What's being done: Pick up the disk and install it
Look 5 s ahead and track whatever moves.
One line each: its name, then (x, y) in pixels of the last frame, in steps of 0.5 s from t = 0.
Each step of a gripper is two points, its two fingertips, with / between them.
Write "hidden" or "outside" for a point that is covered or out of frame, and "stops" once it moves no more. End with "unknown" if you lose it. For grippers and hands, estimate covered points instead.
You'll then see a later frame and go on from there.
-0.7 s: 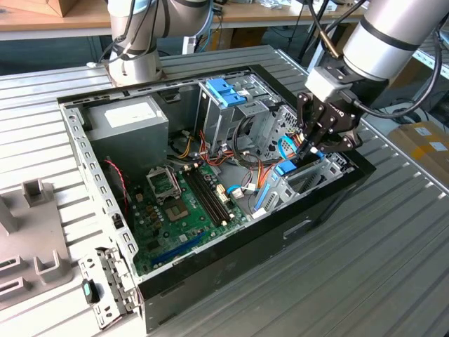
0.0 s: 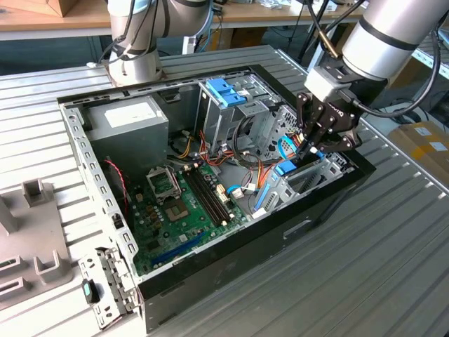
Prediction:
black robot gripper: (295, 155)/(300, 159) (295, 155)/(300, 159) (294, 157)/(299, 160) (293, 158)/(298, 162) (294, 158)/(299, 161) (297, 153)/(303, 158) (299, 147)/(306, 154) (301, 143)/(309, 150) (304, 138)/(311, 144) (306, 138)/(311, 142) (308, 137)/(313, 141)

